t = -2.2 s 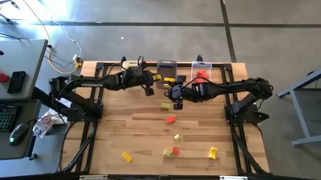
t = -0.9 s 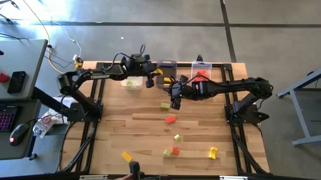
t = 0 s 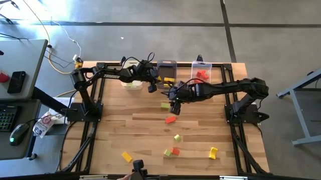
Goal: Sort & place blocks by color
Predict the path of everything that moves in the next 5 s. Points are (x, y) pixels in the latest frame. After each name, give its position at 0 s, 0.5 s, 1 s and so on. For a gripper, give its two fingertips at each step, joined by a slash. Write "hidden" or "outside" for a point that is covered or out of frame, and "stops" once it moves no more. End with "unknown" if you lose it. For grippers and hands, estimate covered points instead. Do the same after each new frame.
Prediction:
robot's left gripper: (160, 78)/(160, 80) (160, 75)/(161, 79) (158, 74)/(160, 79) (154, 76)/(155, 82) (143, 82)/(144, 88) (140, 95)/(141, 101) (141, 98)/(141, 104) (143, 97)/(142, 103) (146, 96)/(145, 102) (147, 95)/(146, 101) (149, 93)/(148, 100)
robot's right gripper: (170, 102)/(172, 96) (170, 110)/(171, 104) (170, 114)/(170, 108) (171, 120)/(171, 113) (171, 122)/(170, 115) (172, 124)/(170, 118) (172, 122)/(171, 119) (174, 120)/(174, 117) (180, 107)/(180, 104) (189, 92)/(190, 90) (198, 79)/(200, 77)

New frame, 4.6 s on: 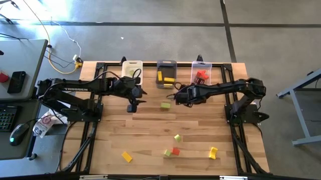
robot's left gripper: (147, 95)/(146, 101) (149, 93)/(148, 100) (152, 89)/(151, 98) (157, 94)/(156, 102) (163, 100)/(162, 107) (166, 101)/(165, 108) (165, 101)/(164, 108) (166, 102)/(164, 109) (164, 104)/(163, 109) stops
robot's right gripper: (191, 90)/(192, 87) (200, 77)/(202, 75) (207, 72)/(209, 70) (203, 73)/(205, 72) (202, 77)/(204, 76) (201, 80)/(203, 79) (201, 80)/(203, 79) (199, 82)/(202, 79) (199, 82)/(203, 80) (196, 83)/(201, 80) (193, 88)/(197, 84)

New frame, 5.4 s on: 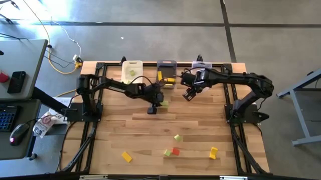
green rectangular block: (164, 103) (157, 91) (140, 78) (133, 73) (133, 72) (133, 72) (133, 73) hidden hidden hidden hidden
robot's left gripper: (162, 102)/(162, 105) (155, 91)/(155, 94) (139, 76)/(140, 79) (130, 73)/(132, 75) (130, 72)/(132, 75) (130, 72)/(132, 75) (129, 71)/(133, 76) (134, 69)/(138, 74) (138, 72)/(141, 78) (140, 74)/(143, 80) (139, 74)/(143, 80)
robot's right gripper: (191, 93)/(195, 89) (190, 95)/(194, 91) (188, 101)/(192, 96) (188, 108)/(192, 104) (193, 122)/(197, 118) (201, 136)/(206, 132) (208, 145)/(213, 140) (210, 150)/(216, 148) (209, 154)/(215, 153) (211, 159)/(218, 158) (211, 160)/(216, 157)

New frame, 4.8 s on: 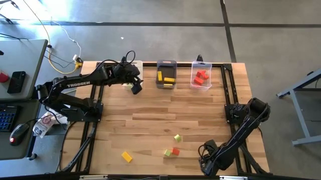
yellow arch block: hidden hidden (214, 152) hidden hidden hidden hidden hidden (166, 83) (168, 79) (168, 79)
robot's left gripper: (140, 74)/(143, 80) (139, 75)/(143, 80) (139, 75)/(143, 80) (140, 75)/(143, 80) (140, 75)/(143, 81) (137, 77)/(140, 83) (138, 84)/(141, 91) stops
robot's right gripper: (211, 160)/(217, 157) (210, 160)/(215, 156) (213, 158)/(213, 158) (208, 156)/(208, 156) (196, 147)/(196, 147) (182, 131)/(182, 131) (168, 115)/(168, 115) (162, 100)/(162, 100) (165, 82)/(165, 82) (167, 76)/(167, 76) (167, 78)/(168, 78)

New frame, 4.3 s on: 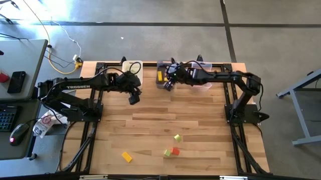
robot's right gripper: (167, 75)/(167, 75) (167, 78)/(167, 77) (170, 80)/(170, 80) (170, 82)/(170, 81) (169, 81)/(171, 79) (167, 89)/(169, 86) (168, 110)/(169, 107) (173, 129)/(174, 125) (179, 134)/(181, 130) (179, 137)/(183, 132) (178, 139)/(181, 134)

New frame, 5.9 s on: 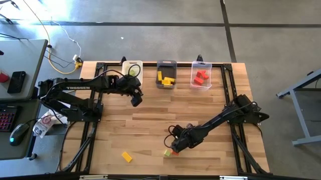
green cylinder block: hidden hidden hidden (168, 127) (160, 116) (156, 109) (152, 102) (151, 99) stops
robot's left gripper: (140, 89)/(143, 94) (140, 89)/(143, 94) (141, 90)/(143, 97) (143, 99)/(142, 106) (147, 100)/(146, 107) (150, 99)/(149, 106) (153, 97)/(152, 104) (152, 94)/(152, 102) (152, 95)/(151, 103) stops
robot's right gripper: (176, 140)/(180, 136) (177, 140)/(179, 137) (176, 137)/(177, 135) (168, 130)/(169, 127) (161, 120)/(162, 117) (156, 111)/(156, 108) (153, 103)/(153, 100) (152, 103)/(152, 100) (152, 102)/(152, 99) (152, 101)/(152, 98) (152, 101)/(153, 96)

